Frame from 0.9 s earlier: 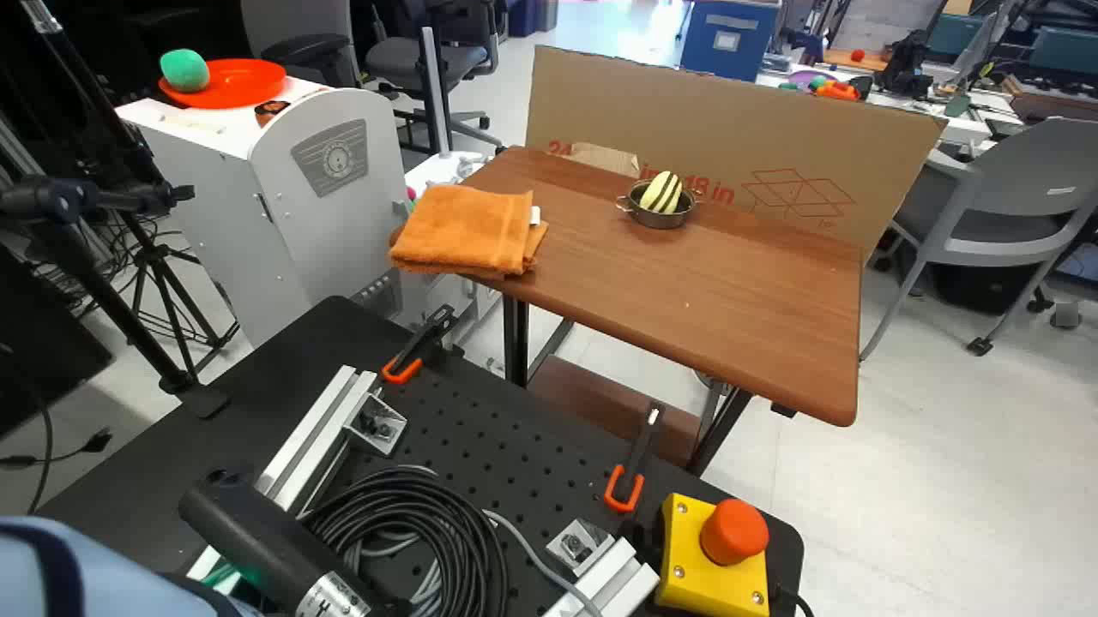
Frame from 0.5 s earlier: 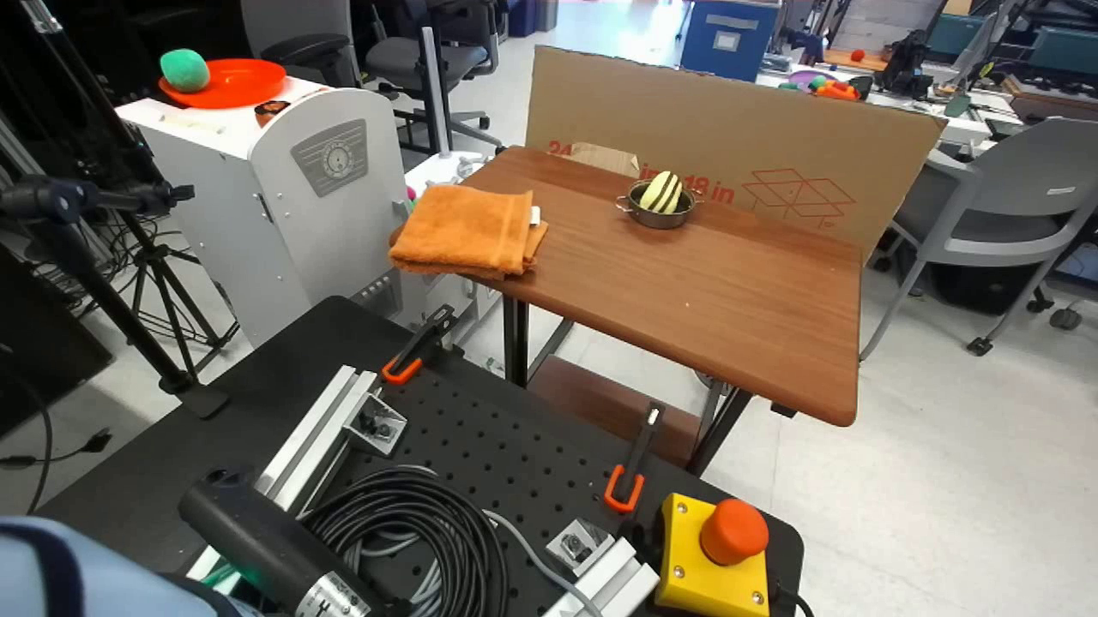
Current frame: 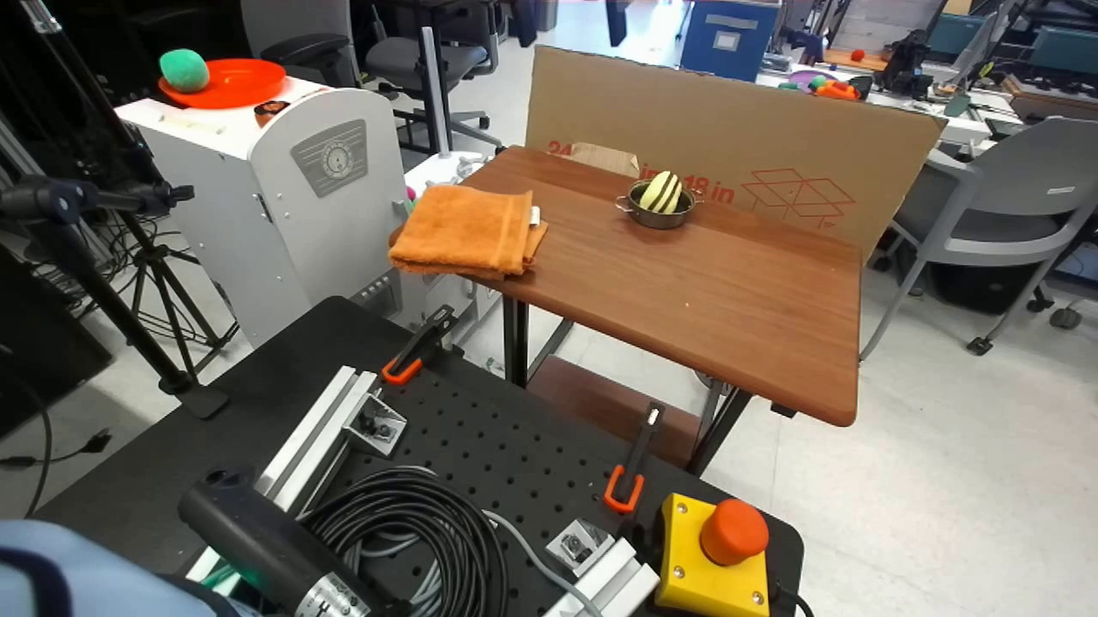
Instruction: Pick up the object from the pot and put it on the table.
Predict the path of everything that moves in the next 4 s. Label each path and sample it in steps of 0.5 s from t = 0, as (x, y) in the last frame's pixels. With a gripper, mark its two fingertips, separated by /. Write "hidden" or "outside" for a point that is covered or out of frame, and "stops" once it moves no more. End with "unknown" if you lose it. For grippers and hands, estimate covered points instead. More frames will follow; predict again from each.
yellow and black striped plush toy: (661, 194) (661, 194) (661, 194) (661, 194) (661, 191) (661, 183) (673, 154) (750, 212) (796, 247)
black robot gripper: (527, 45)/(616, 45) (618, 109)/(696, 118) (621, 147)/(689, 162) (624, 171)/(680, 187) (634, 178)/(676, 190) (648, 168)/(672, 177) (667, 137)/(679, 144) (740, 195)/(758, 200) (784, 230)/(805, 233)

